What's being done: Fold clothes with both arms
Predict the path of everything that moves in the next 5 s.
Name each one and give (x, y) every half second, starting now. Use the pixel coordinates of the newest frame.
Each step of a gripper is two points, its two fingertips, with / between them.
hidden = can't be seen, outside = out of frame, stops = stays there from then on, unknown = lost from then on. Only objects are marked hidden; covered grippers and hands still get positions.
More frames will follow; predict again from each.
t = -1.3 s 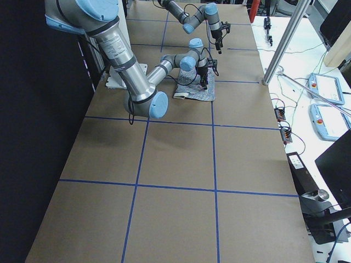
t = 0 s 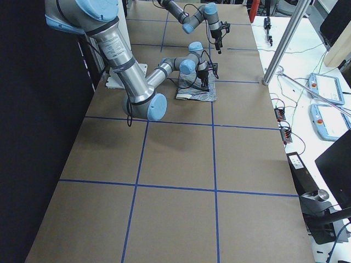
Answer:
robot's left gripper: (221, 49)/(219, 55) (221, 49)/(219, 55) (219, 47)/(217, 52) (208, 32)/(205, 37) (205, 5)/(200, 11) outside/(199, 3) outside/(196, 3) outside/(194, 3) stops
robot's right gripper: (207, 91)/(207, 91) (209, 92)/(209, 94) (212, 84)/(212, 92) (210, 87)/(211, 97) (202, 121)/(207, 134) (187, 150)/(188, 167) (178, 161)/(177, 179) (175, 164)/(173, 183) stops

